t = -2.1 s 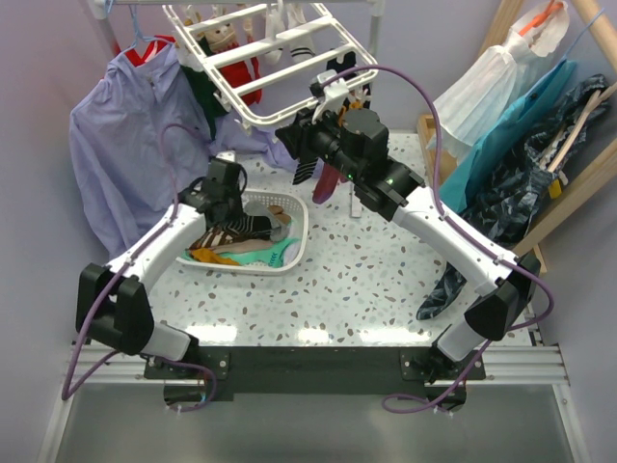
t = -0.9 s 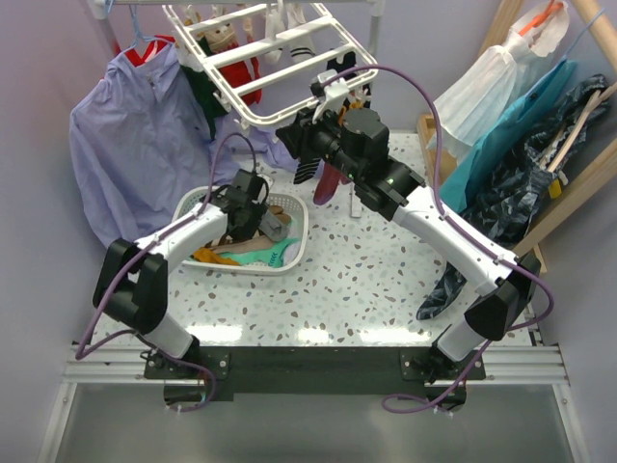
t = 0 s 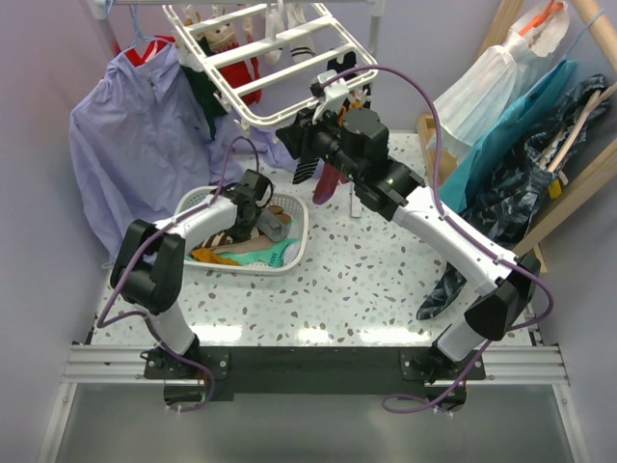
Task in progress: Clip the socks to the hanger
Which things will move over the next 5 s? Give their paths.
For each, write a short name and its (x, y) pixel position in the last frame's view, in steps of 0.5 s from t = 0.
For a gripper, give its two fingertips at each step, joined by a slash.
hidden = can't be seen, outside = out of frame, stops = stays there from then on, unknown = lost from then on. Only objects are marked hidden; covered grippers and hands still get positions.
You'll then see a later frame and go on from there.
black sock with thin white stripes: (237, 222) (231, 214) (239, 221) (240, 223) (241, 224) (241, 223) (244, 213) (265, 205) (266, 184) (261, 170) (270, 164)
robot's left gripper: (235, 232)/(236, 232) (241, 215)/(241, 215) (261, 207)/(272, 208) (259, 210)/(266, 217) (261, 220)/(264, 225) (261, 215)/(261, 215) (251, 209)/(251, 209) (261, 207)/(261, 207) (259, 174)/(259, 174) (259, 154)/(259, 154) (266, 148)/(266, 148)

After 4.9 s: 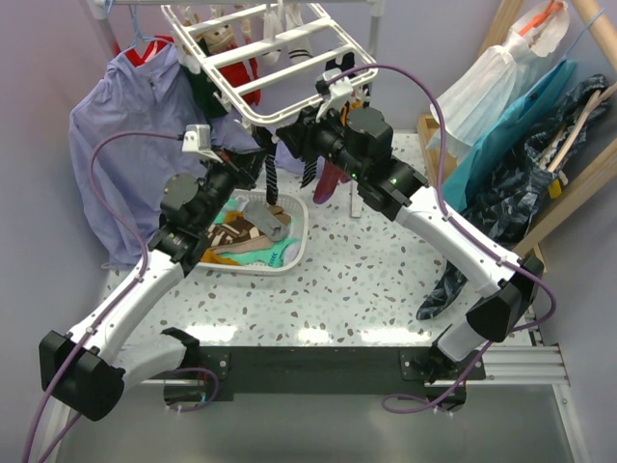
black sock with thin white stripes: (269, 164) (274, 161) (284, 157) (293, 154) (297, 150) (302, 147) (307, 147) (303, 150) (279, 158) (276, 158) (281, 166)
robot's left gripper: (265, 149)/(265, 149) (270, 147)/(270, 147) (270, 146)/(274, 146) (243, 145)/(269, 152) (226, 139)/(259, 153) (235, 128)/(257, 137) (238, 118)/(257, 125) (244, 116)/(249, 118) (250, 116)/(256, 118) (249, 130)/(254, 132) (257, 136)/(261, 138)
robot's right gripper: (278, 130)/(284, 127) (278, 130)/(284, 127) (273, 137)/(290, 130) (285, 138)/(310, 130) (303, 127)/(331, 120) (303, 127)/(331, 120) (304, 125)/(333, 118) (302, 127)/(331, 119) (288, 137)/(309, 122) (264, 146)/(276, 137) (291, 120)/(310, 115)

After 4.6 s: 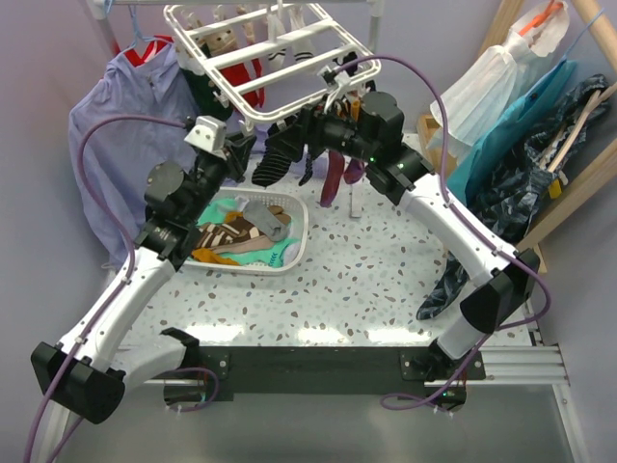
black sock with thin white stripes: (276, 157) (283, 169) (289, 177) (285, 162) (307, 154) (300, 154) (300, 153) (299, 158) (299, 152) (291, 159) (293, 156)
robot's left gripper: (249, 132)/(254, 135) (262, 135)/(267, 138) (275, 130)/(279, 134) (266, 138)/(271, 141) (261, 141)/(265, 144) (262, 142)/(266, 145) (268, 140)/(272, 144) (268, 136)/(273, 140) (265, 137)/(277, 146) (244, 176)/(272, 188) (206, 232)/(235, 221)
robot's right gripper: (267, 140)/(282, 131) (294, 122)/(314, 116) (304, 123)/(316, 115) (264, 148)/(278, 139) (267, 133)/(285, 125) (263, 132)/(282, 123) (261, 132)/(279, 123) (265, 130)/(270, 127) stops

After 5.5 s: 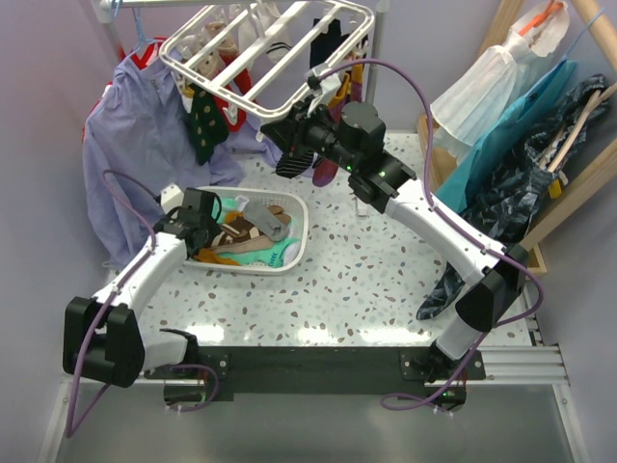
brown and cream striped sock: (229, 233) (230, 232) (232, 227) (232, 217) (224, 196) (246, 213) (247, 233) (250, 243) (254, 246) (254, 246) (253, 239)
grey ankle sock: (265, 220) (265, 220) (265, 220) (261, 220) (241, 223) (247, 228) hidden (250, 226) (250, 227) (250, 230) hidden
robot's left gripper: (188, 246)/(207, 231) (186, 247)/(198, 237) (193, 234)/(194, 233) (201, 205)/(203, 205) (225, 160)/(227, 160) (253, 171)/(254, 172) (248, 221)/(251, 223) (246, 217)/(254, 219) (256, 220)/(271, 226) (270, 216)/(283, 220) (275, 217)/(275, 217)

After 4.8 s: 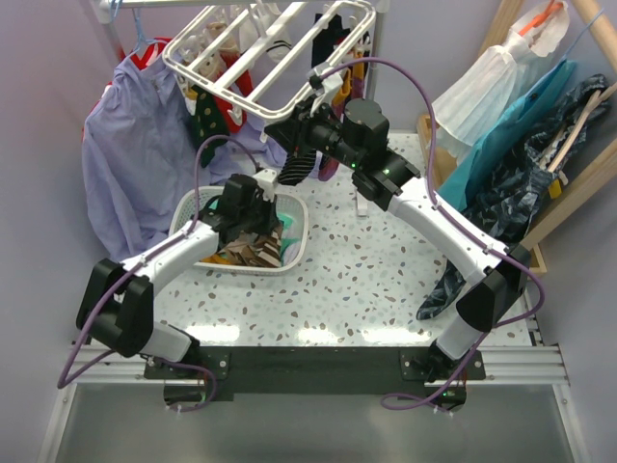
brown and cream striped sock: (254, 246) (252, 223) (250, 208) (255, 192) (243, 232) (240, 238) (240, 239) (239, 234) (241, 214) (249, 210) (257, 212)
grey ankle sock: hidden hidden (246, 228) (248, 223) (247, 209) stops
robot's left gripper: (277, 222)/(277, 223) (262, 184)/(262, 184) (260, 158)/(260, 158) (254, 145)/(254, 145) (220, 215)/(221, 215) (187, 216)/(212, 210) (213, 244)/(224, 242) (209, 215)/(209, 215) (221, 176)/(221, 176) (239, 152)/(239, 152) (257, 161)/(257, 161)

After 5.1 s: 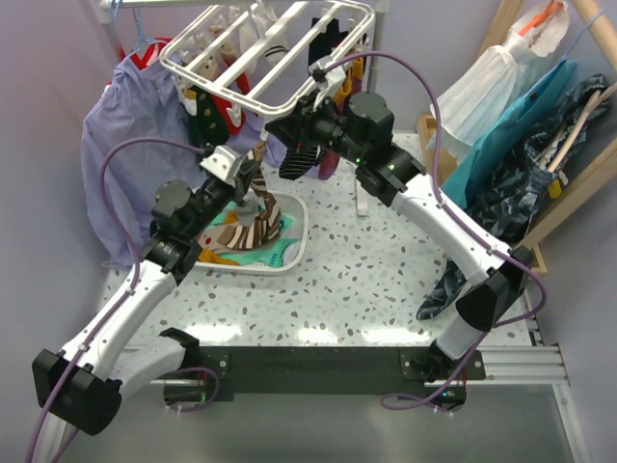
black sock with thin white stripes: (298, 154) (297, 153) (296, 152) (296, 152) (297, 153) (297, 152) (297, 152) (297, 153) (300, 150) (311, 143) (320, 141)
brown and cream striped sock: (258, 212) (258, 210) (258, 208) (258, 206) (258, 206) (260, 206) (260, 204) (260, 202) (263, 200) stops
white plastic clip hanger: (267, 48) (267, 48) (268, 47) (268, 47) (268, 47) (268, 47) (268, 47) (268, 47) (262, 49) (252, 51) (253, 51)
robot's left gripper: (258, 161)/(258, 161) (255, 155)/(255, 155) (255, 152)/(255, 152) (257, 147)/(257, 147) (257, 148)/(257, 148) (261, 152)/(261, 152) (260, 143)/(260, 143) (262, 139)/(262, 139) (267, 139)/(267, 140) (251, 134)/(274, 149) (211, 139)/(243, 151)
robot's right gripper: (268, 124)/(272, 122) (268, 124)/(272, 122) (267, 124)/(271, 122) (266, 124)/(270, 122) (267, 123)/(271, 122) (267, 123)/(271, 121) (267, 124)/(271, 122) (267, 124)/(271, 122) (264, 128)/(274, 124) (275, 134)/(294, 128) (294, 123)/(316, 118)

